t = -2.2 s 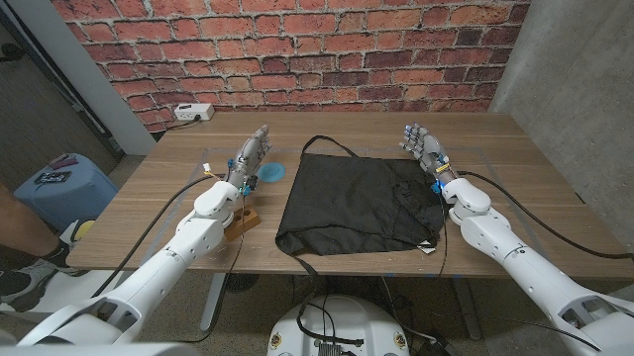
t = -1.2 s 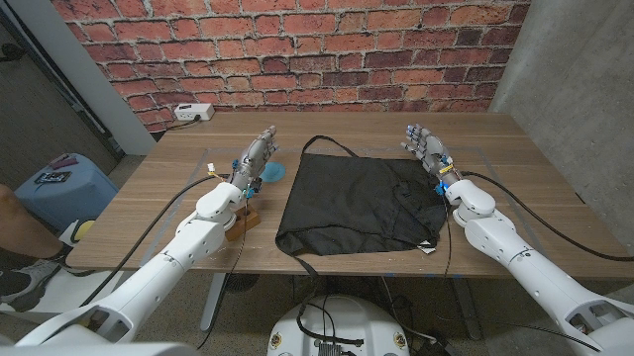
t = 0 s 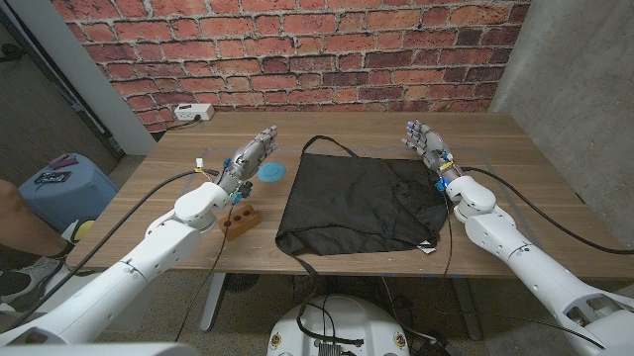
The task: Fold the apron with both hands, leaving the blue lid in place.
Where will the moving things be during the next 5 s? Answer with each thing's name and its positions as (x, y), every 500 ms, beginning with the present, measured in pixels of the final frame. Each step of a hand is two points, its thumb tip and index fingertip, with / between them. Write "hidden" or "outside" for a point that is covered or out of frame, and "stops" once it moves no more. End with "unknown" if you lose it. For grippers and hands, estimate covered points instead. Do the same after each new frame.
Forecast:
left robot hand: (275, 146)/(275, 127) (280, 147)/(284, 128) (286, 149)/(290, 133) (292, 151)/(295, 141) (296, 159)/(300, 150) (299, 169)/(305, 159) (302, 179)/(309, 168) (302, 190)/(310, 178) (300, 202)/(308, 189) (300, 209)/(308, 195) (301, 213)/(310, 197)
right robot hand: (402, 140)/(408, 124) (406, 140)/(412, 123) (409, 139)/(415, 122) (412, 138)/(418, 121) (417, 135)/(423, 118) (423, 133)/(430, 115) (430, 130)/(437, 112) (436, 127)/(443, 108) (437, 128)/(445, 109) (438, 131)/(446, 113) (442, 133)/(449, 115)

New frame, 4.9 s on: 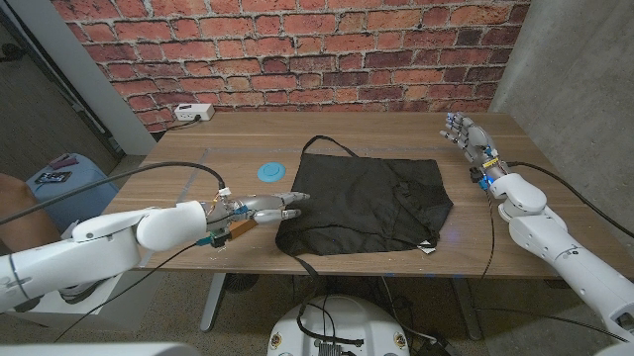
left robot hand: (300, 213)/(309, 197) (303, 215)/(313, 196) (305, 220)/(315, 199) (304, 223)/(314, 201) (304, 229)/(314, 207) (303, 234)/(314, 214) (307, 236)/(315, 217) (308, 237)/(316, 220) stops
right robot hand: (441, 133)/(448, 115) (445, 133)/(453, 115) (451, 133)/(461, 117) (455, 136)/(464, 119) (454, 137)/(463, 120) (453, 137)/(462, 121) (451, 139)/(457, 122) (447, 143)/(449, 126) (444, 146)/(442, 130) (442, 149)/(437, 134) (440, 151)/(433, 138)

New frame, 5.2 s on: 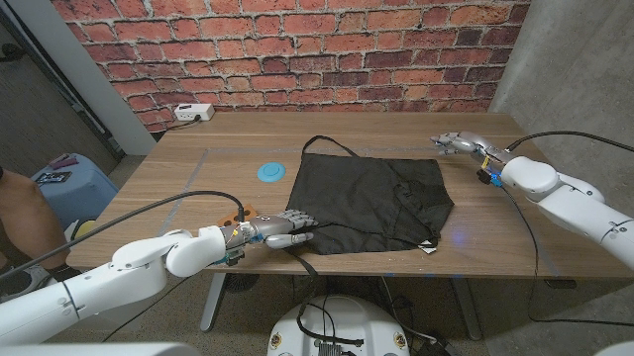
right robot hand: (439, 152)/(431, 139) (436, 151)/(430, 144) (434, 149)/(429, 149) (436, 153)/(431, 155) (434, 158)/(430, 160) (432, 162)/(427, 163) (431, 163)/(428, 164) (431, 165)/(428, 164) (430, 167)/(427, 165) (428, 162)/(425, 159) (428, 160)/(425, 156)

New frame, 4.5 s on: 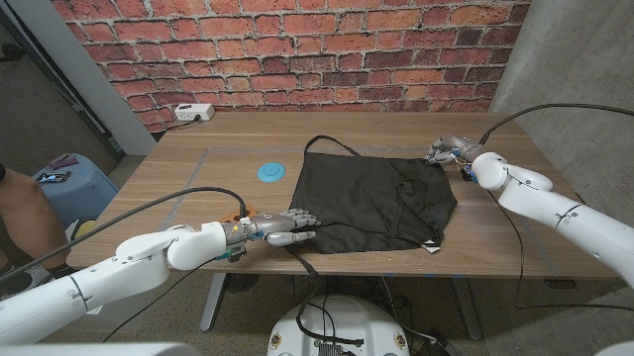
right robot hand: (428, 162)/(425, 159) (428, 160)/(425, 156) (425, 158)/(422, 154) (423, 155)/(420, 151) (420, 152)/(418, 148) (418, 152)/(415, 148) (414, 150)/(412, 146) (409, 147)/(407, 143) (403, 144)/(401, 140) (398, 141)/(396, 137) (393, 138)/(391, 135)

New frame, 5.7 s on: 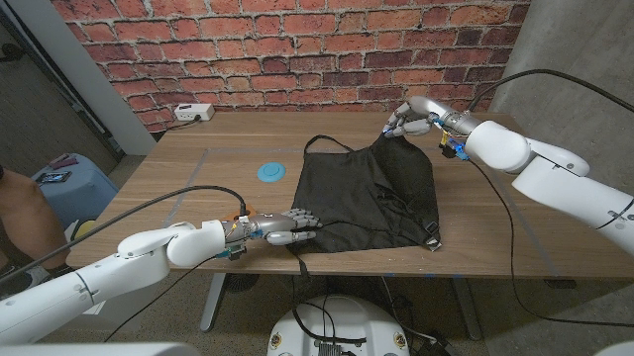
black apron: (364, 196) (362, 196) (360, 196) (358, 197) (356, 199) (355, 201) (353, 203) (350, 205) (348, 207) stops
right robot hand: (386, 134)/(383, 132) (378, 134)/(375, 130) (369, 135)/(366, 130) (361, 136)/(358, 131) (353, 139)/(350, 135) (345, 145)/(342, 141) (336, 151)/(333, 146) (327, 159)/(324, 154) (319, 167)/(316, 162) (313, 173)/(310, 168) (307, 179)/(303, 175)

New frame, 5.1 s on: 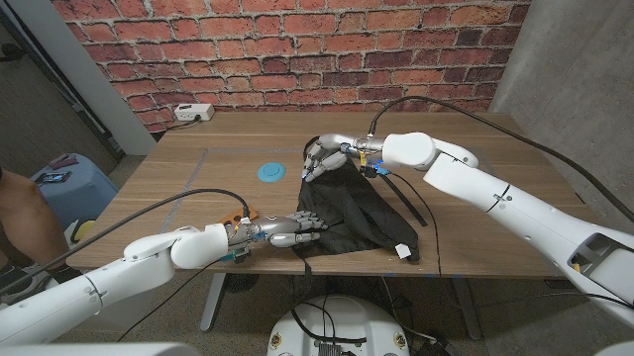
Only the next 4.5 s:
left robot hand: (320, 235)/(327, 226) (320, 235)/(327, 226) (320, 234)/(323, 224) (320, 233)/(322, 223) (317, 227)/(318, 217) (312, 223)/(316, 215) (306, 221)/(314, 213) (303, 217)/(312, 209) (303, 214)/(312, 205) (310, 210)/(319, 201)
right robot hand: (306, 180)/(302, 176) (305, 181)/(301, 178) (302, 182)/(296, 179) (298, 184)/(292, 181) (299, 179)/(293, 177) (299, 176)/(293, 174) (300, 173)/(294, 171) (302, 170)/(296, 168) (305, 167)/(300, 164) (314, 159)/(308, 153)

